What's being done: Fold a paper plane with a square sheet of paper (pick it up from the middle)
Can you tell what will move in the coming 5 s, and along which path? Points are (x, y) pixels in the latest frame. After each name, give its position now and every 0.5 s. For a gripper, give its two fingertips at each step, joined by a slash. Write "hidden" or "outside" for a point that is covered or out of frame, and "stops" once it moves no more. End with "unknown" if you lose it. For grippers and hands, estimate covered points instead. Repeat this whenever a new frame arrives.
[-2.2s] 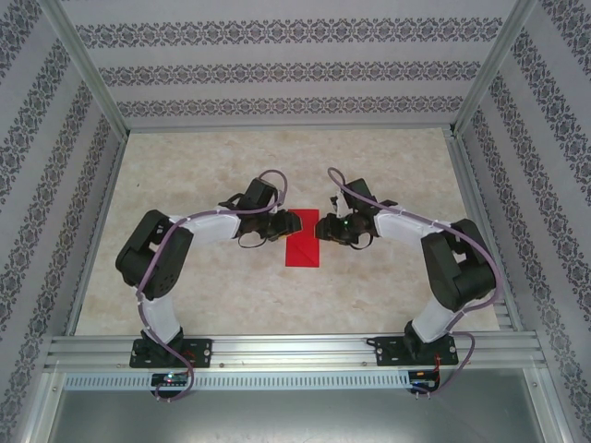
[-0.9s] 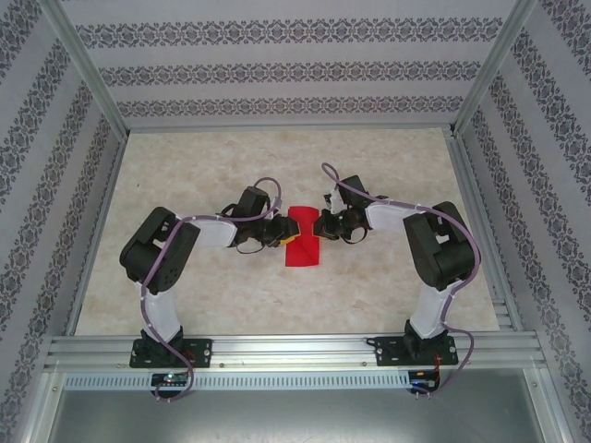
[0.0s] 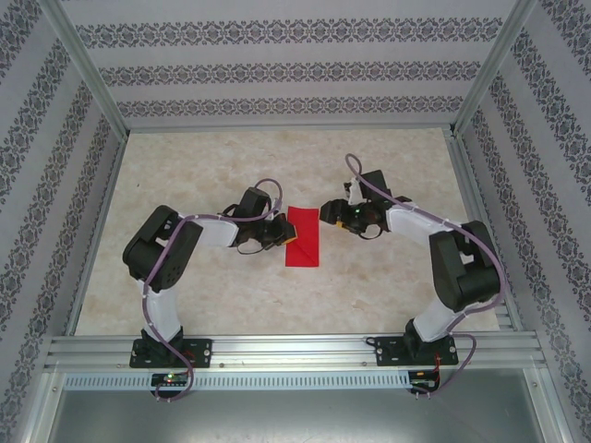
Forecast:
red paper sheet: (303, 237) (274, 218) (245, 199) (253, 205) (261, 211) (267, 216) (273, 221) (274, 223) (283, 230) (291, 234) (292, 234)
robot's left gripper: (296, 237)/(296, 237) (274, 198)/(274, 198) (248, 200)/(249, 200) (262, 211)/(263, 212) (270, 223)/(278, 228) (283, 216)/(304, 221) (209, 223)/(239, 213) (189, 237)/(217, 219) (196, 233)/(221, 216) (228, 224)/(240, 215) (285, 233)/(289, 231)
robot's right gripper: (320, 218)/(335, 224) (354, 193)/(375, 203) (367, 192)/(391, 206) (375, 192)/(400, 207) (379, 194)/(404, 210) (364, 194)/(387, 209) (276, 203)/(290, 206) (244, 224)/(258, 225) (257, 244)/(269, 240) (300, 232)/(315, 233) (308, 238)/(320, 243)

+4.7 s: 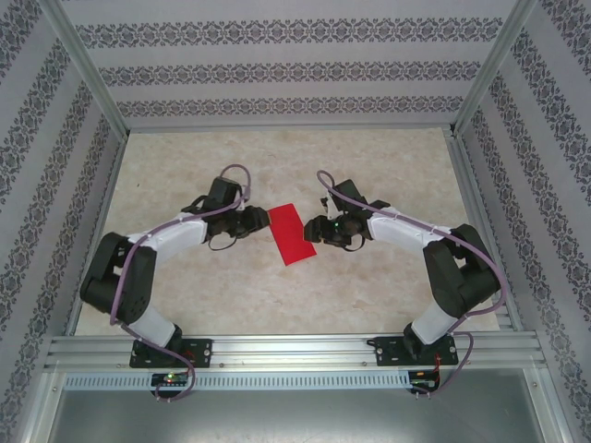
robot's left gripper: (260, 228)/(268, 223) (286, 235)/(289, 234) (284, 237)/(285, 236) (284, 237)/(286, 236) (280, 226)/(282, 225) (277, 231)/(279, 230) stops
robot's right gripper: (306, 238)/(320, 241) (307, 239)/(319, 244) (305, 250)/(316, 254) (306, 249)/(310, 250) (309, 249)/(309, 249) (296, 240)/(296, 240) (284, 233)/(284, 233) (285, 238)/(285, 238) stops

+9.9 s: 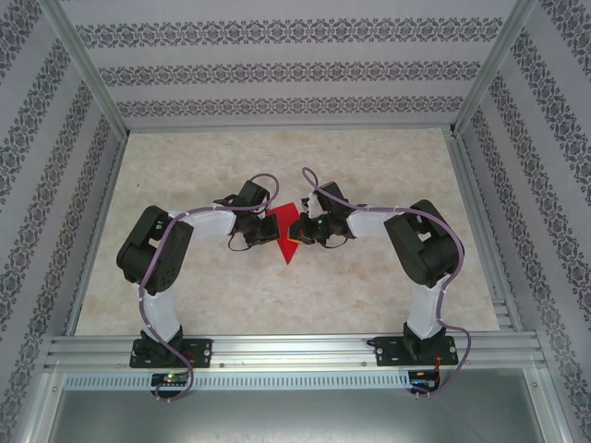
robot's right gripper: (288, 239)/(288, 239) (288, 239)/(288, 239) (288, 239)/(288, 239) (288, 240)/(288, 240) (288, 240)/(288, 240) (291, 236)/(291, 236) (292, 237)/(292, 237) (294, 240)/(294, 240) (290, 239)/(290, 239) (287, 255)/(287, 255) (288, 258)/(288, 258)

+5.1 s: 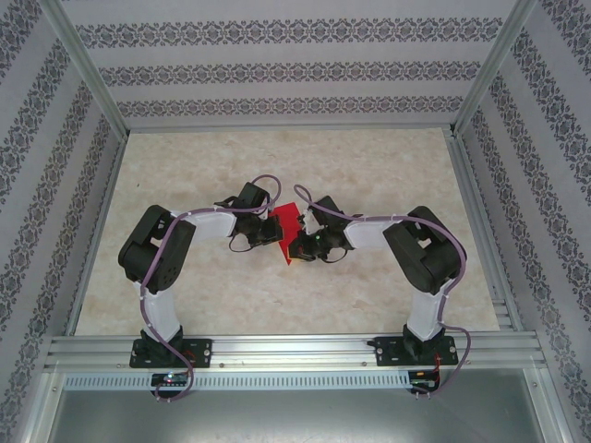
robot's left gripper: (280, 240)/(281, 240) (280, 240)/(281, 240) (281, 239)/(281, 239) (281, 238)/(282, 238) (281, 236)/(282, 236) (273, 236)/(281, 233) (291, 253)/(294, 252) (289, 253)/(291, 253) stops
robot's right gripper: (288, 258)/(288, 258) (287, 265)/(287, 265) (298, 236)/(298, 236) (298, 233)/(298, 233) (300, 235)/(300, 235) (300, 235)/(300, 235) (301, 235)/(301, 235) (302, 234)/(302, 234) (303, 234)/(303, 234) (302, 234)/(302, 234) (291, 241)/(291, 241)

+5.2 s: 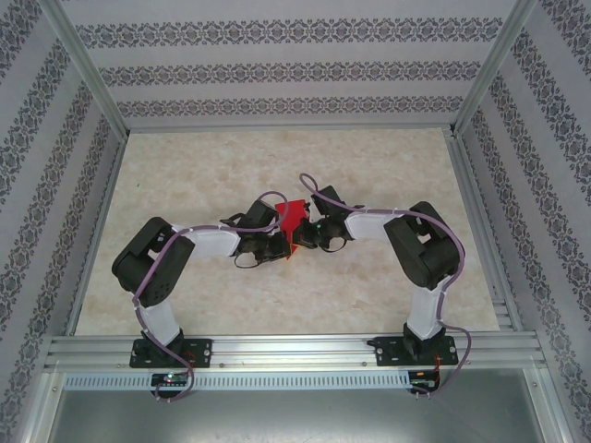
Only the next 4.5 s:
robot's right gripper: (293, 243)/(293, 243) (305, 235)/(305, 235) (317, 221)/(317, 221) (297, 239)/(297, 239) (310, 227)/(310, 227) (296, 231)/(296, 231) (294, 238)/(294, 238) stops

